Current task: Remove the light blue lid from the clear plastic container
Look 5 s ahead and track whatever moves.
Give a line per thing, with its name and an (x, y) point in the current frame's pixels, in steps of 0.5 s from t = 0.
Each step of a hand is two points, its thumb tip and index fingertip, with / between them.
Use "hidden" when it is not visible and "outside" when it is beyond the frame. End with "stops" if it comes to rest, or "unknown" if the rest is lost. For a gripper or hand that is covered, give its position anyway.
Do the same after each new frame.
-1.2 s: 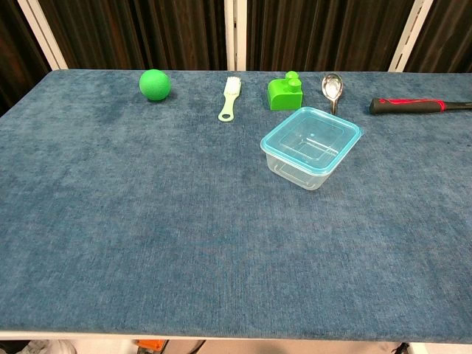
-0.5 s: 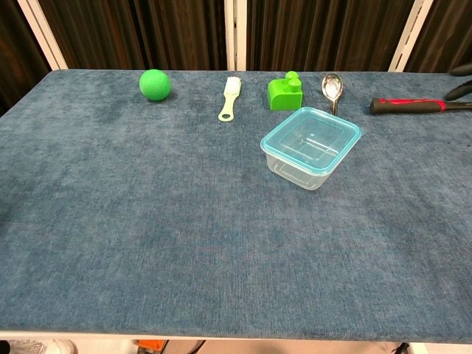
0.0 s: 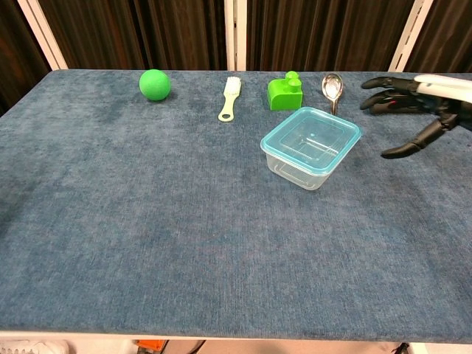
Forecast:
light blue lid: (311, 139) (294, 158) (262, 179) (233, 191) (236, 192) (236, 192) (238, 188) (247, 167) (251, 151) stops
clear plastic container: (310, 148) (293, 165) (261, 186) (233, 197) (235, 199) (235, 199) (237, 195) (246, 175) (250, 160) stops
left hand: outside outside outside outside (106, 181)/(170, 93) (174, 210)/(241, 128) (206, 222)/(262, 149) (222, 200)/(255, 138) (232, 185)/(253, 125) (236, 186)/(256, 126) (236, 186)/(256, 127)
right hand: (382, 155)/(362, 86) (356, 192)/(324, 117) (358, 252)/(305, 157) (384, 239)/(322, 131) (457, 138)/(418, 29) (471, 109)/(452, 5) (463, 118)/(447, 13) (398, 155)/(367, 41) (307, 179)/(275, 76) (295, 187)/(264, 90) (292, 189)/(263, 93)

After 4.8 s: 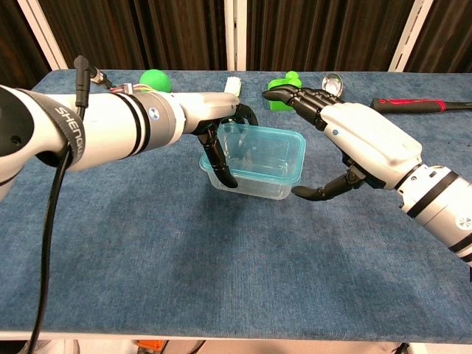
light blue lid: (254, 153) (254, 152) (254, 149) (254, 148) (257, 149) (261, 144) (270, 128) (288, 101) (339, 79) (366, 115) (368, 157)
clear plastic container: (253, 161) (252, 161) (252, 161) (253, 161) (256, 164) (261, 165) (269, 167) (272, 176) stops
left hand: (237, 186)/(257, 127) (235, 186)/(256, 127) (235, 186)/(255, 126) (235, 186)/(255, 127) (239, 189)/(258, 129) (242, 188)/(263, 123) (232, 174)/(252, 103) (185, 150)/(202, 76) (118, 127)/(128, 52) (61, 118)/(64, 36) outside
right hand: (292, 190)/(263, 94) (291, 186)/(263, 90) (291, 180)/(265, 79) (289, 171)/(268, 75) (291, 164)/(274, 109) (292, 153)/(283, 130) (298, 131)/(294, 122) (312, 95)/(309, 88) (365, 68)/(362, 60) (393, 113)/(377, 67) (450, 161)/(426, 71)

